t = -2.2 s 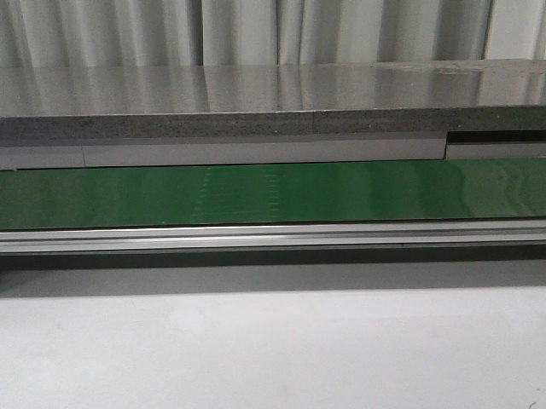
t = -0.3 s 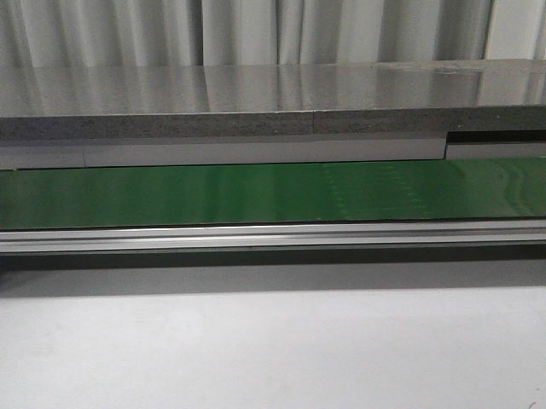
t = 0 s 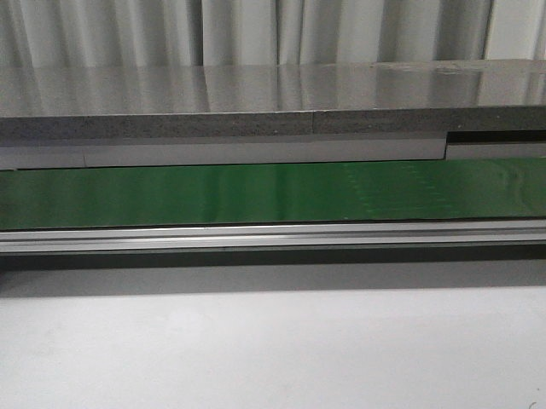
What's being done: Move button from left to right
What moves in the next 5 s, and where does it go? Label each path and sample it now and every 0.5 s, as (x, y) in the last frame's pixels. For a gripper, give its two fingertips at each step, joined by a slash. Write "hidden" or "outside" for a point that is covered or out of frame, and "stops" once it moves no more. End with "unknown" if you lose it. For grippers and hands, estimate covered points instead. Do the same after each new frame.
black push button with yellow cap: hidden hidden (1, 178) (21, 183) (42, 187) (78, 187) (119, 186) (160, 185) (201, 184) (244, 183) (287, 183)

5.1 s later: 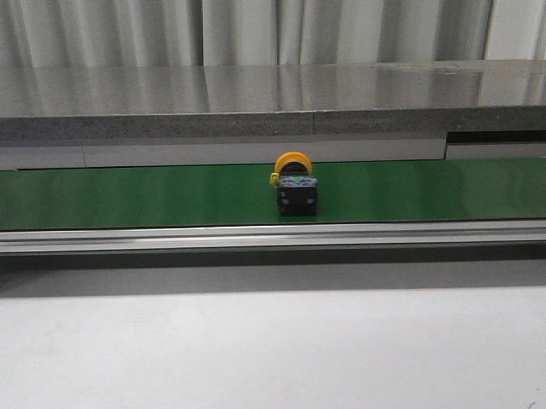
black push button with yellow cap: (295, 182) (336, 181) (376, 180) (420, 179) (457, 164) (525, 107) hidden hidden hidden hidden hidden
robot's right gripper: outside outside (479, 85)/(544, 93) (414, 154)/(467, 155) (428, 184)/(463, 182) outside outside outside outside outside outside

